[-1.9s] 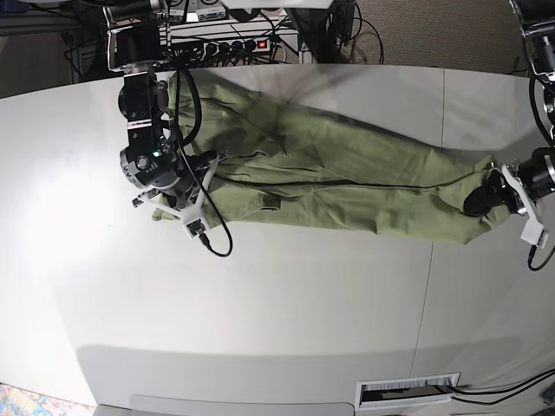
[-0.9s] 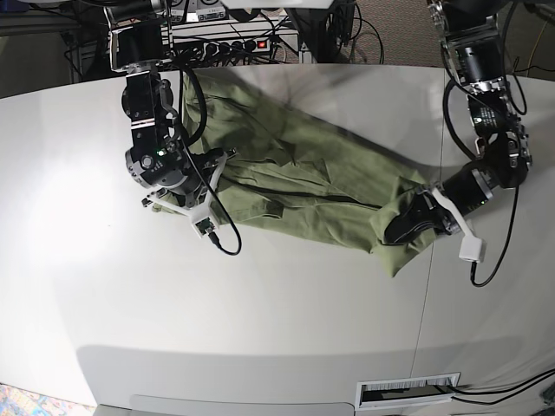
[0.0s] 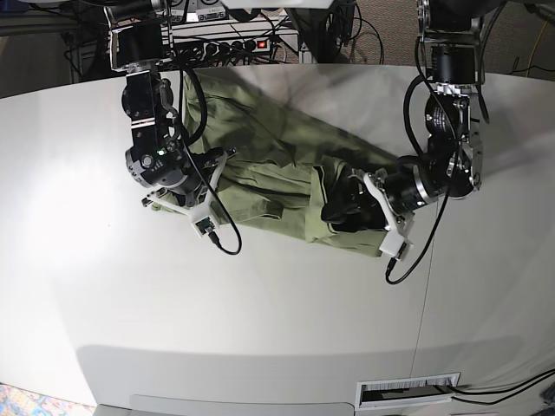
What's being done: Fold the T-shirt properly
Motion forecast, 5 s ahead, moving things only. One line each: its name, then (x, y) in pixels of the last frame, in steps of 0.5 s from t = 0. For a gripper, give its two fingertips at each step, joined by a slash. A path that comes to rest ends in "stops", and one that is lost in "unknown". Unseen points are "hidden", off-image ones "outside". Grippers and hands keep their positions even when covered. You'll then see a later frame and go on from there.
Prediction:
robot's left gripper: (337, 230)/(324, 221) (355, 216)/(349, 211) (341, 172)/(341, 172) (304, 191)/(303, 190) (329, 219)/(328, 218) (350, 221)/(349, 220) (310, 202)/(310, 201) (328, 211)/(327, 209) (361, 202)/(360, 201) stops
robot's right gripper: (205, 182)/(205, 183) (206, 184)/(206, 184) (205, 185)/(205, 185) (202, 186)/(202, 186) (202, 186)/(202, 186) (203, 186)/(202, 186) (203, 187)/(203, 187) (199, 183)/(199, 184) (200, 178)/(200, 178) (186, 140)/(167, 145) (188, 128)/(170, 132)

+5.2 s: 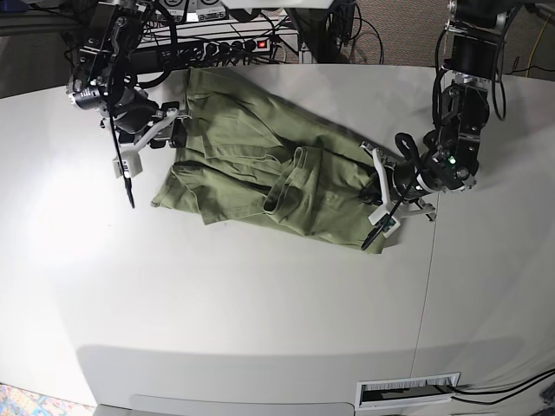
green T-shirt: (274, 168) (269, 165) (264, 161) (258, 158) (237, 153) (242, 149) (251, 152) (273, 156) (295, 161) (310, 166) (314, 169)
robot's left gripper: (363, 200)/(362, 199) (362, 199)/(361, 198) (362, 199)/(361, 198) (331, 181)/(330, 180) (292, 165)/(291, 164) (260, 145)/(259, 144) (280, 158)/(277, 154) (353, 184)/(348, 181) (370, 160)/(366, 158) (359, 148)/(355, 146) (368, 154)/(364, 152)
robot's right gripper: (185, 132)/(167, 134) (215, 137)/(200, 137) (210, 136)/(208, 136) (201, 142)/(199, 142) (211, 170)/(209, 170) (270, 189)/(268, 189) (265, 193)/(263, 194) (296, 209)/(294, 210) (318, 213)/(316, 214) (354, 196)/(352, 197) (385, 172)/(380, 179)

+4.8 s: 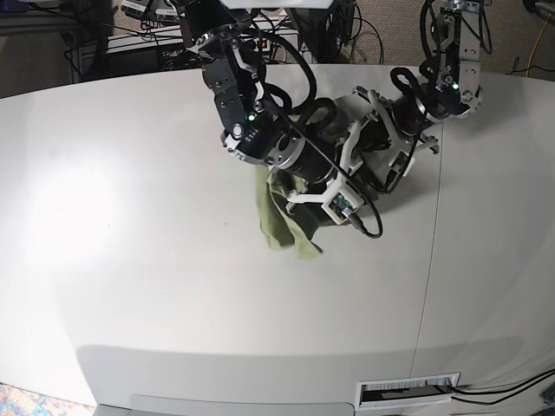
green T-shirt: (316, 170) (310, 168) (310, 168) (310, 168) (310, 168) (311, 168) (312, 168) (312, 168) (314, 169) (320, 176) (325, 182)
robot's right gripper: (380, 177)/(375, 184) (350, 214)/(346, 217) (262, 184)/(250, 192) (228, 184)/(213, 194) (256, 164)/(243, 176) (271, 164)/(259, 176) (276, 152)/(264, 164) (277, 157)/(265, 170) (273, 176)/(272, 177) (316, 218)/(315, 219) (358, 249)/(357, 250)

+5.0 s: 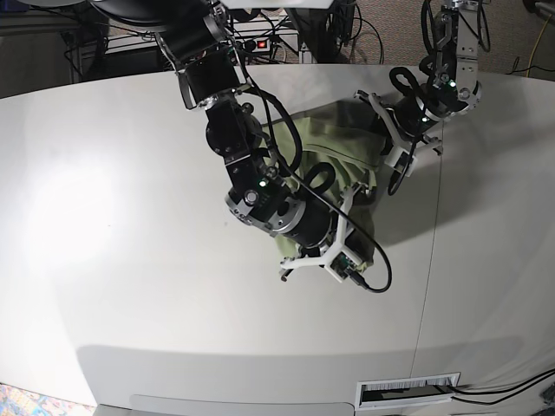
green T-shirt: (325, 182) (326, 180) (326, 179) (324, 179) (321, 181) (320, 184) (326, 188) (352, 199) (356, 215) (357, 222) (357, 226)
robot's left gripper: (367, 154)/(363, 152) (369, 155)/(365, 152) (427, 174)/(423, 171) (400, 168)/(395, 166) (344, 134)/(342, 133) (331, 124)/(330, 124) (350, 150)/(348, 149) (404, 194)/(402, 194) (415, 239)/(414, 239) (420, 244)/(419, 243) (372, 171)/(371, 171)
robot's right gripper: (358, 249)/(357, 250) (405, 228)/(399, 238) (380, 234)/(374, 244) (305, 279)/(305, 279) (294, 270)/(294, 271) (289, 256)/(289, 256) (274, 223)/(274, 224) (268, 190)/(267, 191) (285, 170)/(285, 170) (285, 181)/(285, 181) (261, 202)/(260, 202)

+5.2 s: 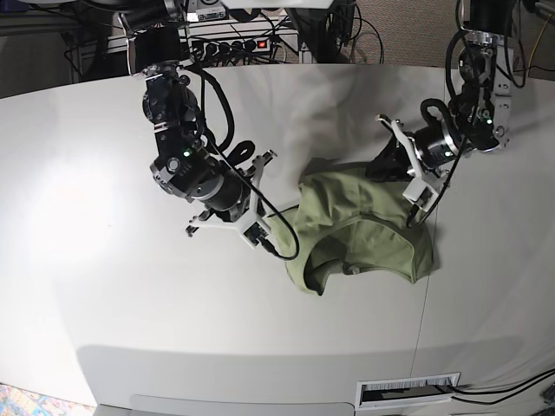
green T-shirt: (357, 228) (357, 234) (360, 247) (362, 253) stops
robot's left gripper: (368, 181)/(367, 180) (386, 184)/(385, 183) (397, 209)/(396, 208) (404, 220)/(403, 219) (414, 220)/(411, 218) (452, 172)/(449, 170) (467, 115)/(464, 114) (462, 53)/(459, 51) outside outside outside
robot's right gripper: (255, 204)/(255, 204) (261, 198)/(260, 199) (260, 195)/(260, 195) (262, 191)/(261, 191) (259, 181)/(258, 181) (229, 148)/(229, 149) (193, 106)/(193, 106) (172, 49)/(172, 49) outside outside outside

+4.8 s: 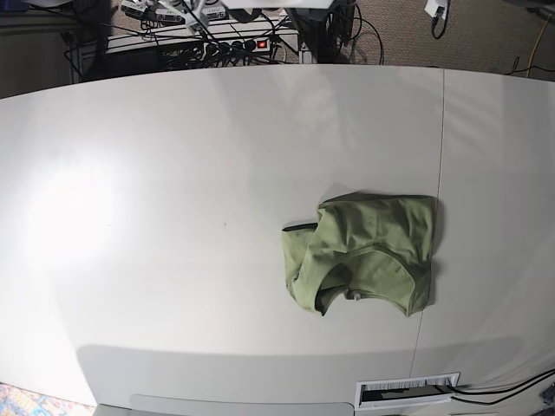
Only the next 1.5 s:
robot's right gripper: outside (225, 5)/(225, 6) (211, 3)/(211, 3) (215, 1)/(215, 1)

